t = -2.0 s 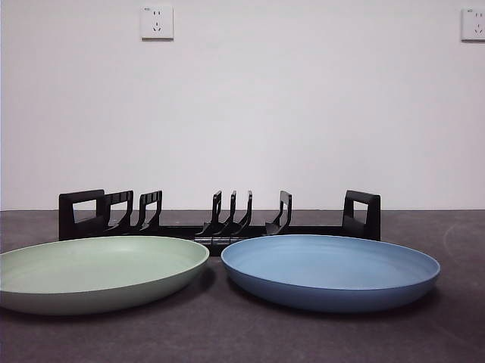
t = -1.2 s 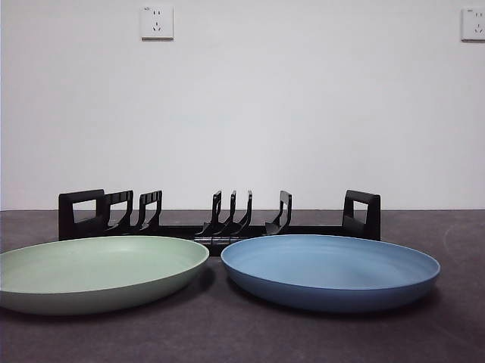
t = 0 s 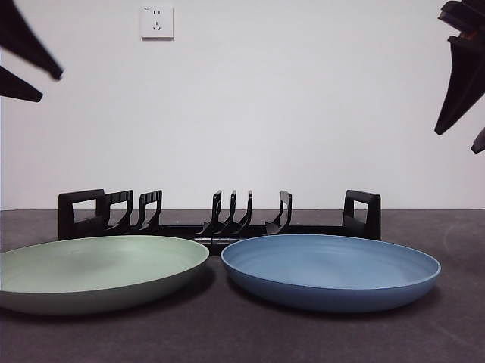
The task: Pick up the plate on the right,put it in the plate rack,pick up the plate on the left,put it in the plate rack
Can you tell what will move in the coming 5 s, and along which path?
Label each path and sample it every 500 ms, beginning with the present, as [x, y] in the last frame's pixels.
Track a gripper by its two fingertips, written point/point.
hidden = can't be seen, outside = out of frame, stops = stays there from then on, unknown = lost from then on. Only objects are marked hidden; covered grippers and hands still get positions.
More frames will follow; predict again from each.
blue plate: [330, 272] [330, 272] [330, 268] [326, 172] [294, 125] [301, 141] [278, 127] [198, 83] [155, 89] [135, 133] [132, 157]
left gripper: [60, 76]/[41, 98] [129, 48]/[100, 82] [135, 53]/[105, 84] [182, 30]/[158, 46] [255, 97]/[246, 106] [263, 147]/[257, 166] [288, 126]/[282, 135] [222, 42]/[219, 50] [169, 42]/[166, 49] [148, 86]/[145, 92] [143, 94]/[133, 104]
right gripper: [438, 132]/[474, 151] [394, 217]/[432, 235] [413, 261]/[424, 262] [405, 178]/[415, 179] [378, 130]/[388, 134] [388, 128]/[402, 133] [371, 37]/[409, 57] outside outside outside outside

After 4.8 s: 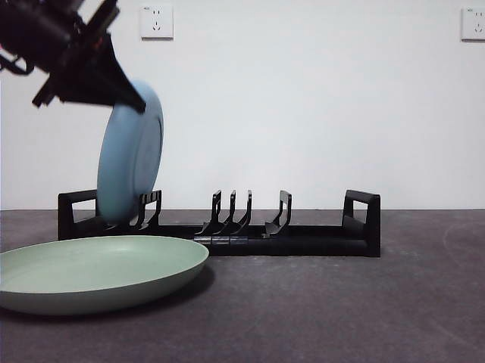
blue plate: [130, 153] [135, 163] [138, 171] stops
green plate: [95, 275] [95, 275] [95, 275] [95, 275] [95, 275] [98, 277] [134, 189] [186, 149] [219, 122] [226, 117] [238, 127]
left gripper: [145, 106]/[142, 112] [141, 79]/[121, 95] [137, 58]/[103, 82] outside outside outside outside outside [182, 46]/[174, 67] [230, 116]/[225, 157] [241, 135]/[235, 161]
right gripper: outside outside [313, 36]/[346, 64] [202, 201]/[242, 223] [188, 258]/[213, 269] [200, 274]/[213, 275] [237, 182]/[247, 182] [276, 149]/[287, 149] [302, 125]/[313, 125] [311, 118]/[322, 119] [320, 114]/[331, 117]

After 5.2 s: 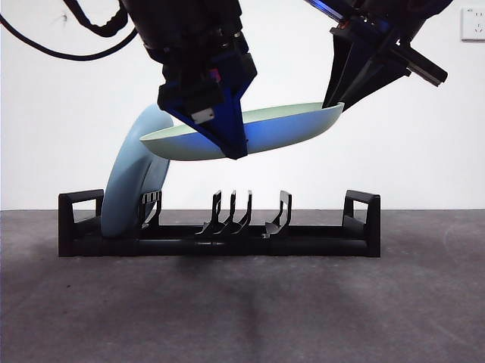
green plate: [242, 132] [293, 119] [286, 84] [260, 116] [260, 151] [273, 171] [281, 175] stops
left gripper: [244, 144]/[238, 157] [315, 112]/[308, 120] [300, 32]/[297, 41] [269, 68]/[267, 75] [270, 108]/[268, 115] [286, 109]/[269, 124] [229, 37]/[210, 53] outside outside outside outside
right gripper: [324, 112]/[334, 116] [361, 11]/[400, 29] outside outside outside outside [413, 0]/[441, 4] outside outside outside outside

